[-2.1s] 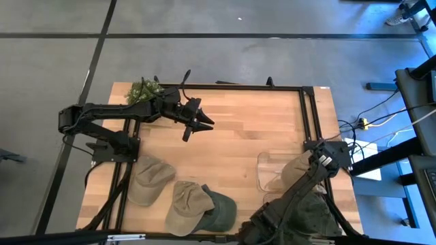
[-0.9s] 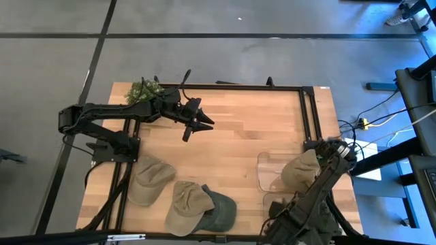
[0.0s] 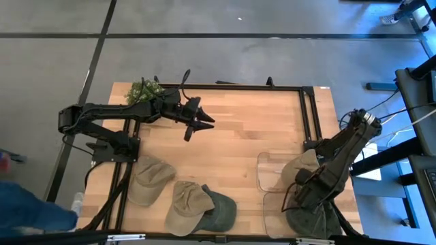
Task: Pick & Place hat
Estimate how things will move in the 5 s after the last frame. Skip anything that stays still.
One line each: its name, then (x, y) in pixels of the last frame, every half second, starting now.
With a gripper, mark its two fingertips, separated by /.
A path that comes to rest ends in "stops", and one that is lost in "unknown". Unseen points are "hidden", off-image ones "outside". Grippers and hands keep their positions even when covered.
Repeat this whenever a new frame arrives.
tan baseball cap: (151, 180) (151, 180) (151, 180) (151, 180) (151, 180) (151, 180) (151, 180) (151, 180) (151, 179) (156, 176) (175, 160)
robot's left gripper: (215, 122)/(214, 127) (215, 121)/(214, 126) (210, 119)/(210, 124) (197, 124)/(197, 128) (181, 138)/(181, 143) (173, 148)/(172, 156) (162, 155)/(162, 164) (163, 155)/(164, 163) (161, 159)/(162, 165) (163, 159)/(163, 161) (182, 143)/(182, 144)
robot's right gripper: (319, 198)/(325, 189) (274, 170)/(280, 162) (241, 168)/(243, 158) (241, 143)/(243, 134) (247, 123)/(251, 114) (248, 119)/(252, 111) (248, 120)/(252, 111) (248, 120)/(252, 111) (249, 119)/(253, 110) (249, 119)/(253, 109) (245, 113)/(249, 104)

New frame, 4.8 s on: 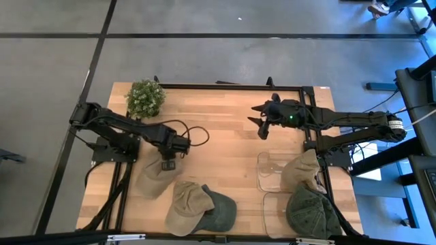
tan baseball cap: (159, 174) (201, 138) (231, 121) (234, 129) (234, 129) (234, 130) (232, 136) (233, 134) (235, 131) (247, 127) (261, 129)
robot's left gripper: (171, 153)/(171, 155) (200, 121)/(200, 122) (223, 118)/(223, 120) (231, 116)/(231, 118) (232, 119)/(232, 121) (231, 119)/(231, 121) (231, 119)/(231, 122) (231, 120)/(231, 122) (231, 119)/(231, 122) (228, 109)/(229, 113) (226, 99)/(227, 103)
robot's right gripper: (248, 118)/(252, 109) (243, 120)/(245, 112) (242, 115)/(244, 107) (240, 125)/(240, 117) (236, 128)/(237, 119) (232, 128)/(233, 121) (233, 126)/(234, 122) (232, 129)/(233, 125) (232, 128)/(232, 127) (243, 121)/(243, 121) (267, 122)/(267, 121)

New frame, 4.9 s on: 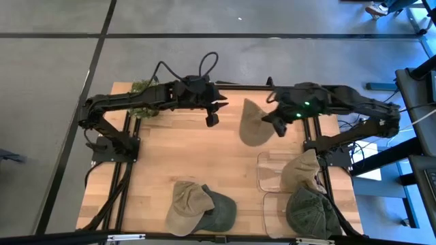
tan baseball cap: (257, 123) (276, 149) (286, 164) (294, 168) (296, 169) (295, 169) (296, 169) (297, 169) (302, 169) stops
robot's left gripper: (226, 99)/(227, 103) (229, 99)/(230, 102) (230, 103)/(231, 107) (231, 105)/(231, 109) (231, 106)/(231, 109) (231, 106)/(231, 109) (231, 106)/(231, 109) (229, 108)/(229, 112) stops
robot's right gripper: (261, 120)/(261, 119) (283, 141)/(284, 141) (282, 157)/(282, 157) (289, 170)/(290, 170) (292, 172)/(299, 170) (283, 150)/(291, 146) (259, 168)/(259, 159) (268, 183)/(266, 174) (282, 175)/(282, 167) (287, 170)/(289, 162) (277, 167)/(281, 160)

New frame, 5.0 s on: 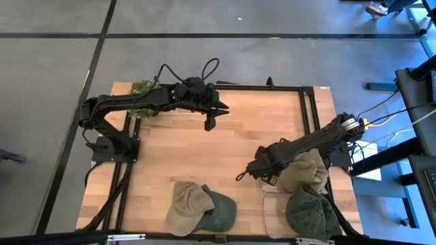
tan baseball cap: (188, 208) (188, 208) (188, 208) (188, 208) (188, 208) (188, 208) (188, 208) (188, 208) (188, 208) (188, 205) (190, 189)
dark green baseball cap: (212, 210) (212, 210) (212, 210) (212, 210) (212, 210) (212, 210) (212, 210) (212, 210) (212, 210) (212, 209) (211, 201)
robot's left gripper: (228, 108)/(229, 112) (225, 106)/(225, 109) (206, 112)/(207, 116) (192, 137)/(193, 140) (187, 151)/(188, 154) (188, 162)/(188, 165) (188, 166)/(188, 174) (187, 178)/(187, 186) (186, 181)/(186, 185) (185, 183)/(185, 183) (186, 168)/(186, 168)
robot's right gripper: (277, 167)/(281, 160) (269, 161)/(274, 154) (249, 152)/(249, 144) (241, 143)/(241, 136) (242, 137)/(241, 130) stops

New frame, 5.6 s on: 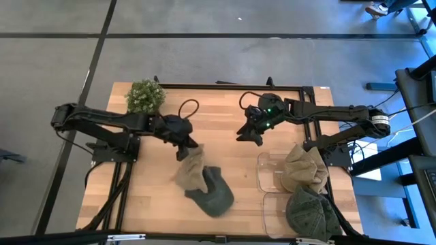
tan baseball cap: (191, 171) (201, 149) (210, 137) (217, 121) (220, 118) (221, 120) (223, 121) (245, 125) (260, 142) (276, 160) (286, 170)
dark green baseball cap: (211, 192) (218, 182) (222, 175) stops
robot's left gripper: (197, 146)/(197, 146) (203, 128)/(203, 128) (209, 118)/(209, 118) (217, 110)/(217, 110) (219, 110)/(219, 110) (219, 110)/(219, 110) (219, 109)/(219, 109) (213, 105)/(215, 110) stops
robot's right gripper: (237, 139)/(237, 134) (228, 128)/(230, 125) (222, 131)/(225, 128) (221, 125)/(226, 121) (226, 125)/(230, 120) (228, 126)/(228, 126) (230, 124)/(230, 124) (244, 117)/(244, 116) (274, 139)/(274, 139) (283, 162)/(284, 161) (288, 165)/(289, 164)

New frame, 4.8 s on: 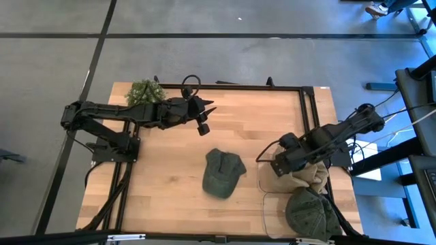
robot's left gripper: (214, 102)/(216, 107) (214, 102)/(216, 107) (214, 103)/(216, 108) (214, 103)/(216, 108) (214, 103)/(216, 108) (213, 103)/(216, 108) (218, 130)/(218, 135) (222, 139)/(223, 144) (217, 146)/(218, 150) (211, 151)/(212, 155) (209, 153)/(211, 157)
robot's right gripper: (287, 166)/(288, 165) (285, 162)/(288, 161) (294, 166)/(296, 164) (299, 166)/(301, 165) (296, 165)/(303, 162) (287, 144)/(297, 141) (255, 135)/(260, 123) (251, 142)/(255, 133) (250, 144)/(254, 136) (246, 141)/(250, 133) (243, 145)/(248, 137)

